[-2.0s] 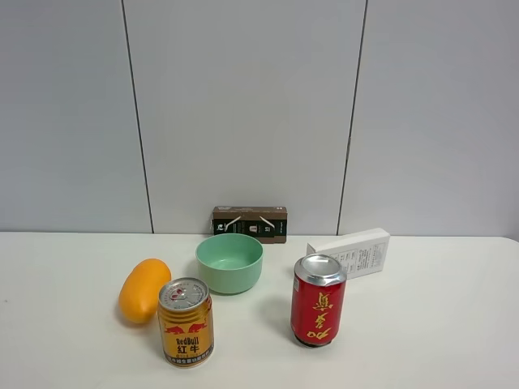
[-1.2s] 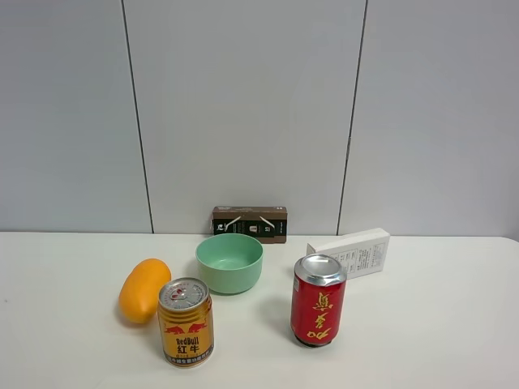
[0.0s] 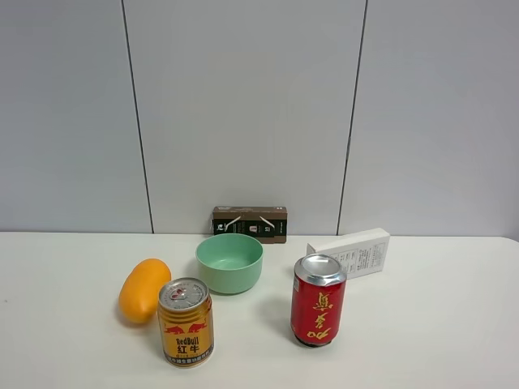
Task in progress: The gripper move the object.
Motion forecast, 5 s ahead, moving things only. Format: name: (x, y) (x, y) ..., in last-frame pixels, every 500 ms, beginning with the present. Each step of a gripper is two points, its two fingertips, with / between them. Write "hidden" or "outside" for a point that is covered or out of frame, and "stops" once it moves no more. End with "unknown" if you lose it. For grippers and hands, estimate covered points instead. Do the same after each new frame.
black robot gripper: outside outside (465, 154)/(517, 135) (408, 232)/(468, 206) (377, 287)/(441, 255) (380, 323)/(443, 290) (349, 363)/(408, 330) (329, 333)/(384, 302) (309, 303)/(361, 274) (301, 308)/(350, 276) (294, 305)/(342, 272)

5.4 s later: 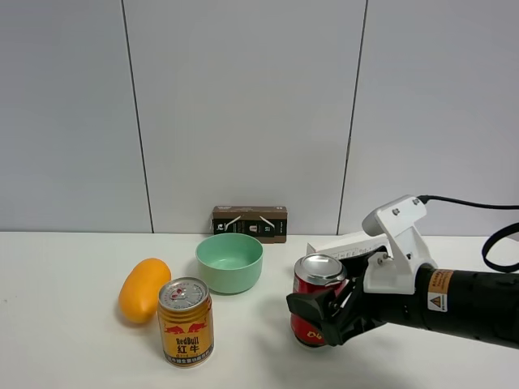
red drink can with gold lettering: (318, 301) (318, 301) (318, 301) (317, 301) (321, 283) (313, 226) (270, 191) (233, 198) (228, 217) (226, 240) (225, 241)
black robot gripper: (288, 302)/(335, 270) (285, 305)/(332, 272) (284, 307)/(329, 275) (289, 303)/(325, 276) (295, 283)/(327, 260) (288, 224)/(318, 206) (247, 188)/(274, 172) (209, 197)/(237, 181) (205, 217)/(233, 200) (203, 243)/(232, 224) (201, 245)/(233, 225)

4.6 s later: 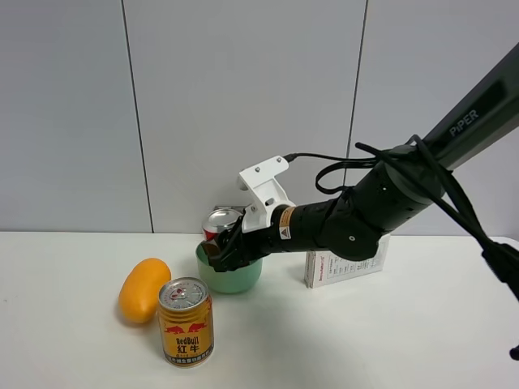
black robot gripper: (203, 246)/(232, 227) (201, 245)/(233, 225) (202, 240)/(237, 219) (195, 227)/(231, 206) (187, 227)/(237, 201) (186, 160)/(236, 142) (195, 39)/(242, 31) outside outside outside outside

